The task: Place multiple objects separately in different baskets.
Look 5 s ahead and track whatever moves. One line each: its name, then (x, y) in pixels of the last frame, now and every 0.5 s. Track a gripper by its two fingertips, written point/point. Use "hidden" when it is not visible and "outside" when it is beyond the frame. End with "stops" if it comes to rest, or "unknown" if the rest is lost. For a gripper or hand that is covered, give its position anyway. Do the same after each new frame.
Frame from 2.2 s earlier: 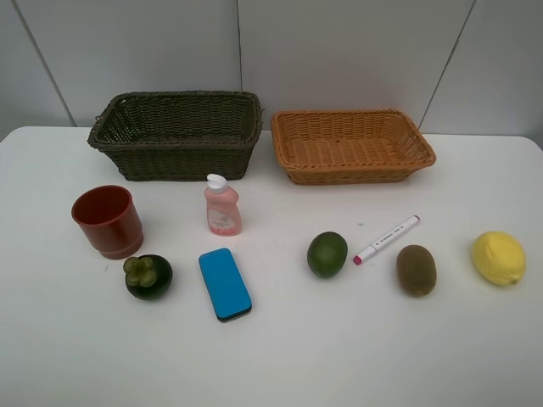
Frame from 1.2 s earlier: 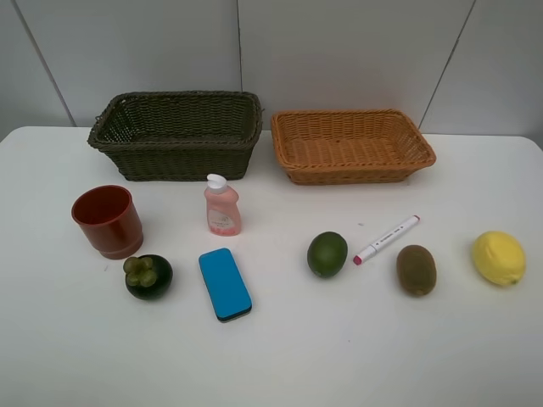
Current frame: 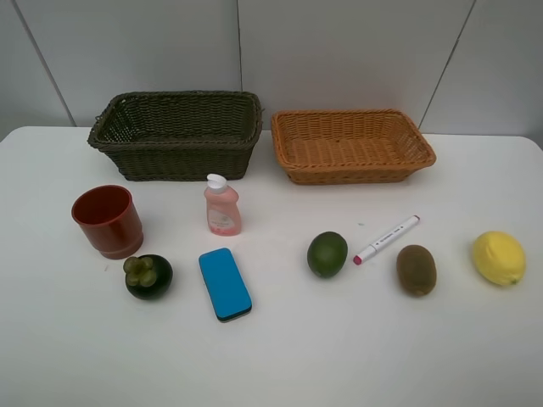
black robot gripper: outside outside (517, 219)/(541, 224) (471, 244)/(541, 241) (473, 254)/(541, 251) (459, 272)/(528, 270) (461, 269)/(529, 268) (463, 267)/(530, 266) (467, 265)/(528, 264) (474, 268)/(518, 267) (478, 260)/(524, 258)

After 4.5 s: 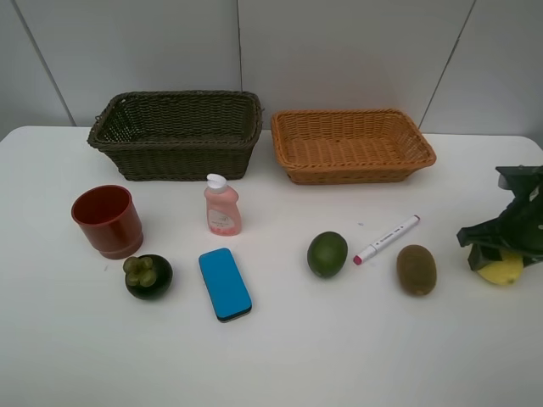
yellow lemon: (499, 259) (505, 249) (511, 234) (484, 112) (431, 101) (400, 135) (393, 144) (380, 144) (375, 143) stops
black robot gripper: (473, 269)/(518, 267) (477, 260)/(524, 258) (482, 245)/(532, 243) (454, 124)/(504, 119) (407, 111)/(448, 106) (380, 143)/(415, 139) (374, 153)/(408, 148) (368, 153)/(411, 148) (370, 140)/(419, 136) (380, 121)/(436, 117) (395, 142)/(462, 144)

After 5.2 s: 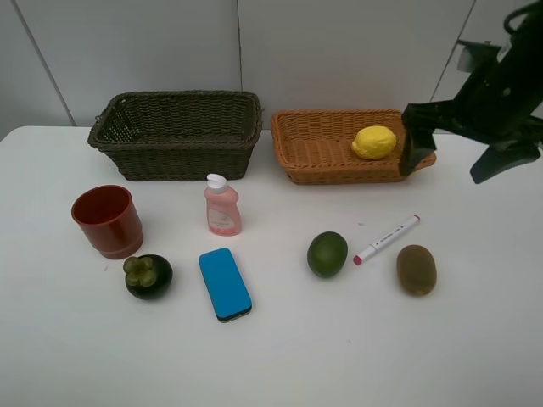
brown kiwi: (417, 270) (417, 270) (417, 270) (417, 270) (418, 271) (418, 271) (422, 212) (425, 89) (385, 105) (371, 127) (357, 143)
black robot gripper: (405, 175)/(476, 181) (398, 230)/(467, 238) (391, 267)/(457, 275) (382, 277)/(445, 284) (391, 279)/(440, 280) (394, 279)/(439, 279) (397, 221)/(442, 219) (399, 99)/(444, 93) (365, 116)/(402, 109) (351, 136)/(387, 130) (341, 146)/(382, 141)

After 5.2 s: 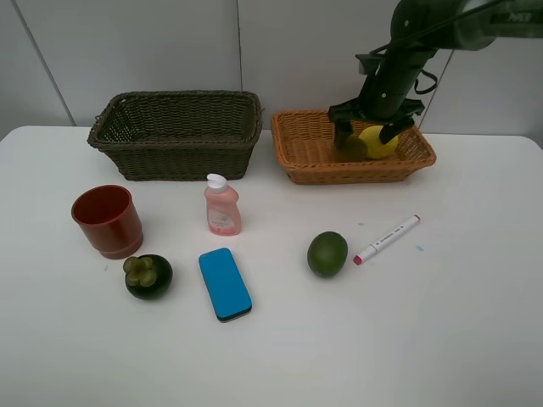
brown kiwi: (350, 148) (348, 136) stops
black robot gripper: (338, 148)/(384, 142) (339, 144)/(386, 138) (341, 136)/(392, 128) (307, 123)/(368, 126) (294, 147)/(365, 154) (299, 215)/(370, 227) (297, 241)/(363, 255) (295, 252)/(358, 266) (294, 257)/(357, 271) (298, 259)/(353, 272) (304, 260)/(349, 270)

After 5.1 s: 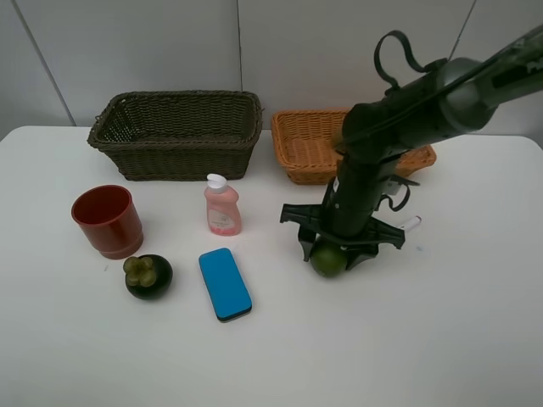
green lime: (329, 254) (342, 166) (331, 71) (318, 114) (310, 139) (311, 140) (313, 143) (319, 147) stops
black robot gripper: (305, 260)/(348, 270) (317, 175)/(362, 181) (306, 79)/(350, 76) (297, 120)/(335, 118) (291, 145)/(326, 142) (292, 147)/(327, 144) (296, 150)/(334, 144) (306, 152)/(351, 140) (337, 125)/(389, 102) (384, 87)/(439, 52) (447, 184)/(494, 172)

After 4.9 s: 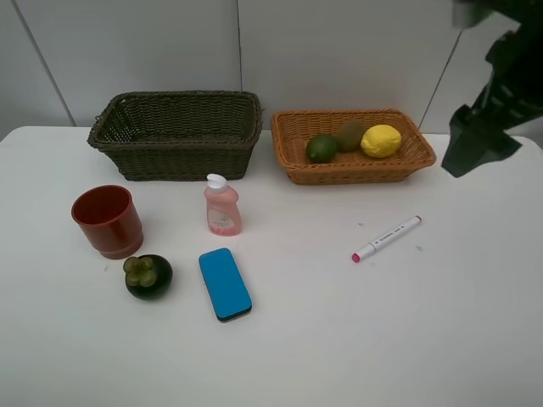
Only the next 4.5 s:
black robot gripper: (451, 174)/(501, 157) (433, 215)/(472, 218) (413, 246)/(440, 252) (400, 225)/(426, 250) (388, 204)/(413, 248) (378, 199)/(402, 251) (371, 205)/(394, 256) (368, 211)/(389, 260) (369, 211)/(389, 260) (368, 216)/(388, 265)

